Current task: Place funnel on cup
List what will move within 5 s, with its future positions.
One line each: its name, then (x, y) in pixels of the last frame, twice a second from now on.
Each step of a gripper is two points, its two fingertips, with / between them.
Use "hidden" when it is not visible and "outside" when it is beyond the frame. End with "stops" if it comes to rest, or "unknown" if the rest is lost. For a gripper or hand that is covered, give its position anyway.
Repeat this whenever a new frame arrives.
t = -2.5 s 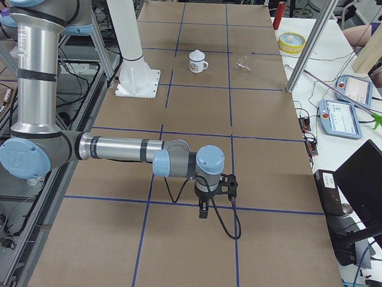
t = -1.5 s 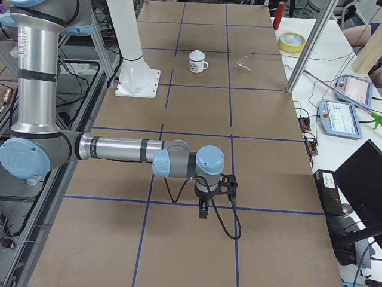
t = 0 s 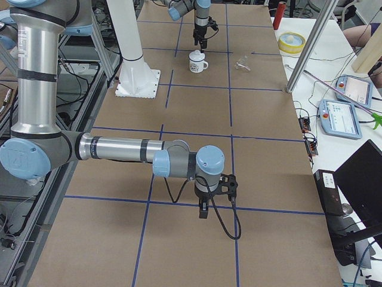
white mug lid: (197, 55) (197, 55) (197, 55) (199, 52) (203, 48) (206, 44) (204, 46) (199, 49) (194, 53) stops
robot's left gripper: (195, 48)/(200, 55) (193, 52)/(197, 58) (194, 54)/(196, 57) (196, 50)/(198, 52) (205, 35)/(207, 37) (205, 38)/(206, 40) (200, 46)/(202, 48) (194, 50)/(196, 53) (192, 51)/(194, 54) (191, 49)/(194, 54) (202, 43)/(208, 48)

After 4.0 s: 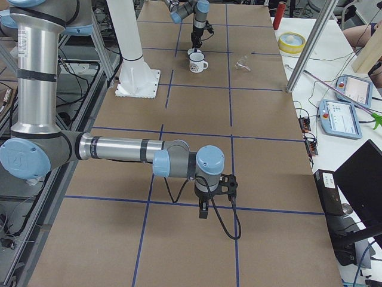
clear funnel: (242, 63) (242, 63) (242, 63) (242, 63) (242, 63) (242, 63) (242, 63) (242, 63) (243, 63) (240, 58) (237, 54)
robot's left gripper: (192, 51)/(194, 54) (191, 49)/(194, 54) (201, 43)/(207, 49) (218, 42)/(227, 45) (234, 47)/(245, 44) (241, 53)/(252, 48) (241, 58)/(251, 53) (242, 59)/(251, 54) (245, 59)/(249, 57) (246, 59)/(247, 58) (248, 54)/(249, 53)

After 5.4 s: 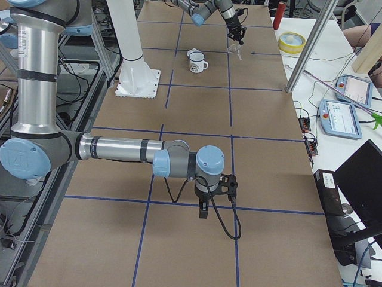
clear funnel: (235, 50) (220, 49) (206, 48) (196, 48) (196, 50) (197, 53) stops
robot's left gripper: (240, 47)/(240, 47) (221, 42)/(221, 42) (208, 47)/(209, 47) (202, 53)/(203, 53) (202, 55)/(203, 56) (201, 58)/(202, 58) (199, 54)/(204, 58) (205, 38)/(211, 45) (217, 21)/(220, 28) outside/(221, 6) outside

